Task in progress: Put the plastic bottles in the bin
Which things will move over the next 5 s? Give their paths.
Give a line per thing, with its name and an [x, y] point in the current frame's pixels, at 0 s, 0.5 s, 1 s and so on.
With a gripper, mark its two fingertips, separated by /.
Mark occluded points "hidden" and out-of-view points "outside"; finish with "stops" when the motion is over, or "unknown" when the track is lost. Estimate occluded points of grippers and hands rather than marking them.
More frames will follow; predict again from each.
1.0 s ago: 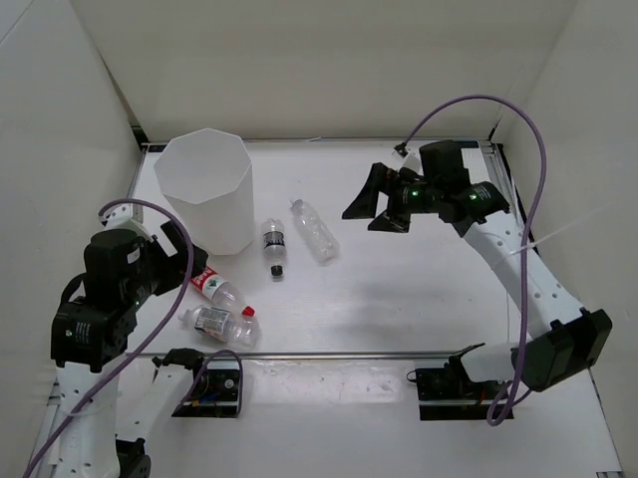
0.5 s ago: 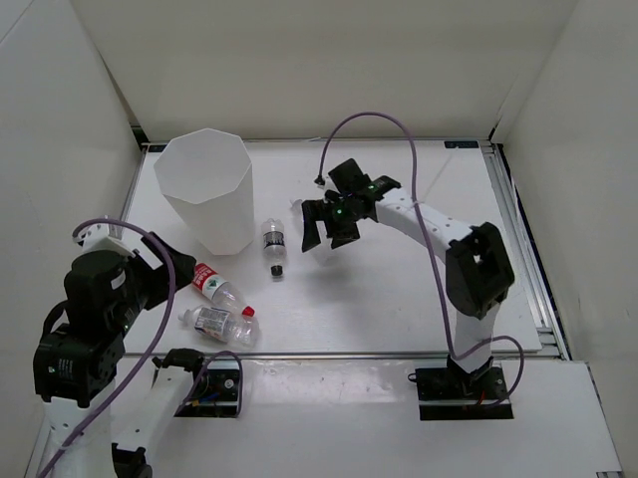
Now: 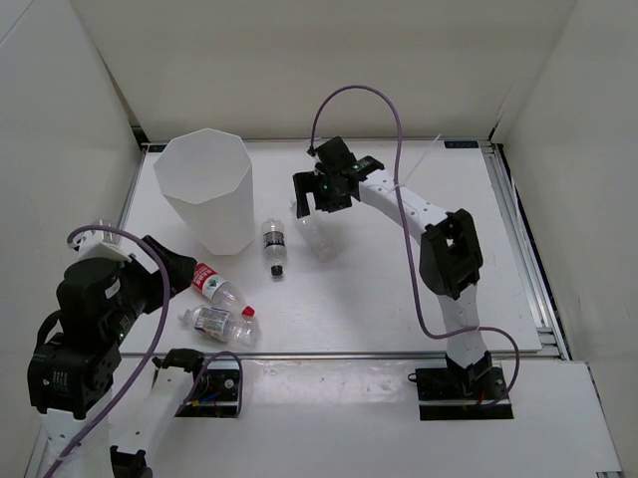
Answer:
clear unlabelled bottle: [315, 230] [323, 233] [308, 176] [219, 126] [204, 141] [198, 185] [205, 189] [206, 204] stops
small black-label bottle: [274, 247] [274, 247] [274, 247] [274, 247] [274, 247] [274, 247] [274, 247] [274, 247] [274, 244] [292, 182] [232, 126]
robot's left gripper: [160, 279]/[193, 260] [172, 273]/[204, 257] [155, 280]/[187, 264] [158, 262]/[194, 248] [172, 263]/[207, 256] [156, 273]/[191, 259] [159, 283]/[191, 263] [182, 306]/[207, 287] [189, 310]/[213, 293] [187, 317]/[209, 290] [191, 317]/[214, 287]
robot's right gripper: [300, 216]/[329, 211] [310, 233]/[328, 232] [303, 192]/[319, 196] [205, 131]/[218, 132] [187, 139]/[212, 137] [268, 103]/[303, 101] [297, 243]/[326, 245] [266, 242]/[293, 246] [272, 253]/[286, 257] [299, 202]/[312, 207] [218, 129]/[232, 127]

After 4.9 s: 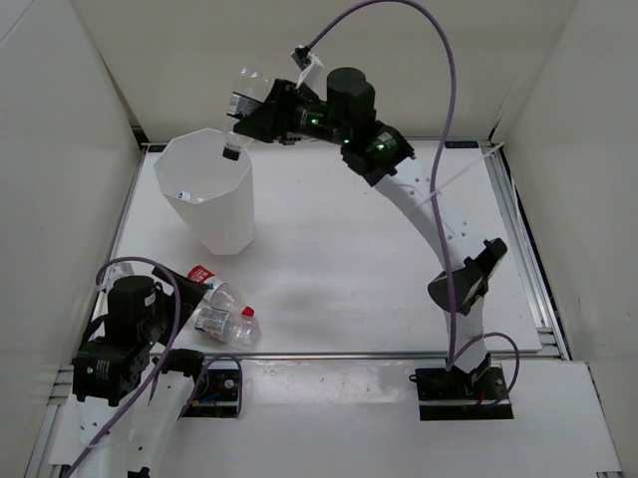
small black-label bottle: [242, 113] [198, 173] hidden hidden hidden hidden hidden hidden hidden hidden hidden
bottle with blue and white label: [221, 325] [221, 325] [221, 325] [221, 328] [215, 302] [186, 207] [202, 182] [207, 188] stops
red-label bottle with red cap: [217, 292] [217, 292] [217, 292] [217, 292] [217, 292] [217, 292] [217, 292] [217, 292] [217, 292] [214, 290] [164, 232]
robot's left gripper: [184, 316]/[205, 286] [199, 314]/[224, 287] [210, 335]/[219, 300] [213, 341]/[220, 307] [217, 338]/[221, 318] [170, 207]/[177, 184] [156, 150]/[186, 122] [139, 251]/[155, 220] [202, 299]/[215, 267] [214, 316]/[223, 286] [189, 256]/[199, 236]
robot's right gripper: [235, 128]/[248, 128] [190, 160]/[219, 143] [256, 144]/[292, 122] [303, 206]/[338, 187] [320, 214]/[356, 195] [321, 221]/[356, 205] [327, 224]/[363, 211] [346, 235]/[381, 225] [327, 236]/[362, 226] [361, 246]/[395, 239] [353, 249]/[388, 242]

